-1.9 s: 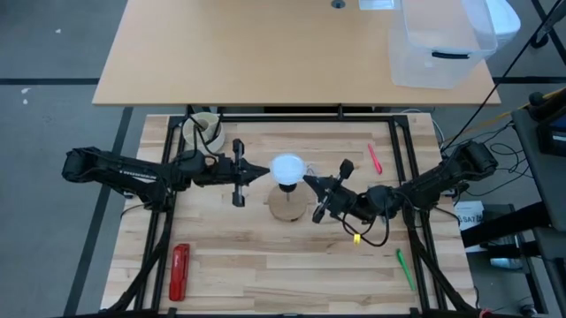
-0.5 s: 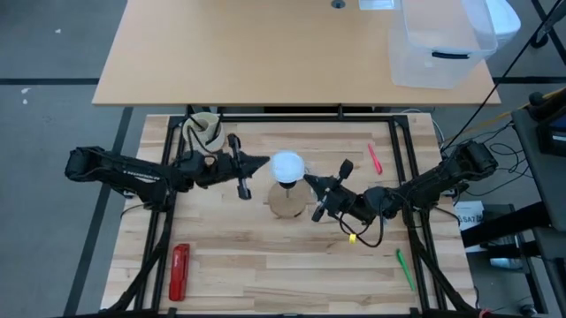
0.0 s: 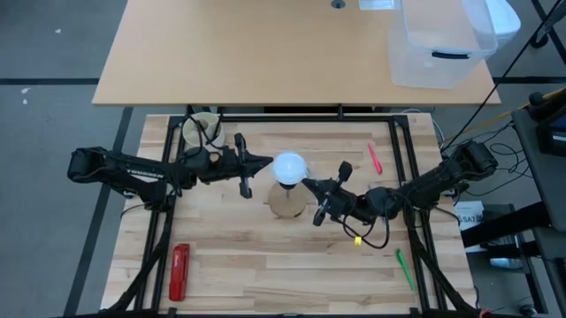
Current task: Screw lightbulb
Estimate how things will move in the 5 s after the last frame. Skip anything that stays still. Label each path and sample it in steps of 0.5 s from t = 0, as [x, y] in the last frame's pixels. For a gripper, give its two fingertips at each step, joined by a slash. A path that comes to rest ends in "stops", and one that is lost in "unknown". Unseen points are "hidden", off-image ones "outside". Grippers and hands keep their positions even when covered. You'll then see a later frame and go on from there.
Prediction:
robot's left gripper: [273, 159]/[273, 159] [273, 162]/[273, 162] [274, 169]/[274, 169] [274, 183]/[274, 183] [274, 184]/[274, 184] [274, 182]/[274, 182] [274, 182]/[274, 182] [274, 182]/[274, 182] [274, 183]/[274, 183] [273, 180]/[273, 180] [267, 181]/[267, 181]
robot's right gripper: [303, 181]/[303, 181] [304, 174]/[304, 174] [304, 171]/[304, 171] [303, 168]/[303, 168] [302, 167]/[302, 167] [299, 183]/[300, 182] [284, 193]/[290, 175] [269, 190]/[277, 171] [271, 184]/[275, 175] stops

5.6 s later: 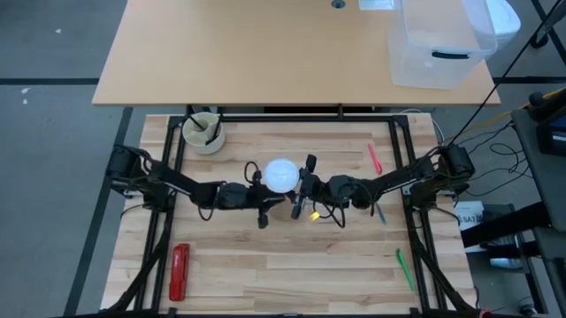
white light bulb: [281, 176] [280, 174] [280, 172] [281, 173] [281, 176] [282, 180] [287, 185] [293, 184] [298, 177] [303, 168] [308, 160]
robot's left gripper: [284, 195]/[284, 198] [283, 187]/[284, 192] [286, 185]/[287, 189] [289, 185]/[289, 186] [289, 188]/[290, 189] [290, 197]/[289, 199] [288, 206]/[288, 207] [288, 208]/[287, 210] [288, 207]/[287, 209] [288, 205]/[288, 207] [288, 200]/[287, 205]
robot's right gripper: [274, 183]/[277, 174] [273, 182]/[277, 173] [274, 179]/[277, 170] [274, 178]/[277, 169] [273, 180]/[277, 171] [276, 191]/[277, 181] [281, 198]/[278, 188] [285, 197]/[280, 187] [283, 185]/[280, 175] [290, 156]/[290, 147] [305, 165]/[307, 159]

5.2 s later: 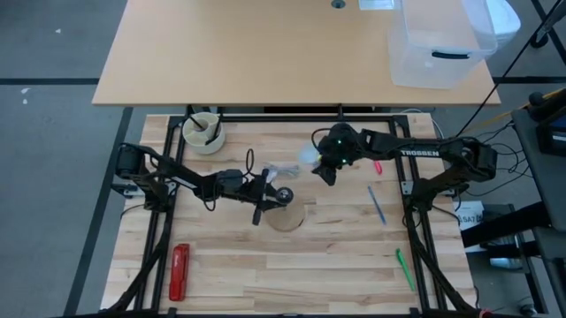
white light bulb: [310, 156] [314, 169] [317, 184] [316, 193] [314, 196] [312, 197] [306, 194] [305, 192] [307, 192] [310, 191] [313, 191]
robot's left gripper: [287, 198]/[286, 205] [286, 201]/[285, 207] [275, 195]/[275, 202] [258, 187]/[259, 195] [234, 177]/[236, 184] [230, 178]/[231, 185] [231, 180]/[231, 181] [230, 180]/[230, 180] [227, 182]/[227, 182] [223, 183]/[223, 183] [222, 183]/[222, 183]
robot's right gripper: [312, 172]/[314, 166] [316, 184]/[318, 179] [320, 202]/[323, 197] [318, 209]/[321, 203] [318, 209]/[321, 203] [317, 211]/[321, 201] [320, 184]/[324, 173] [341, 174]/[341, 174] [350, 182]/[350, 182] [356, 186]/[356, 186] [355, 186]/[355, 186]

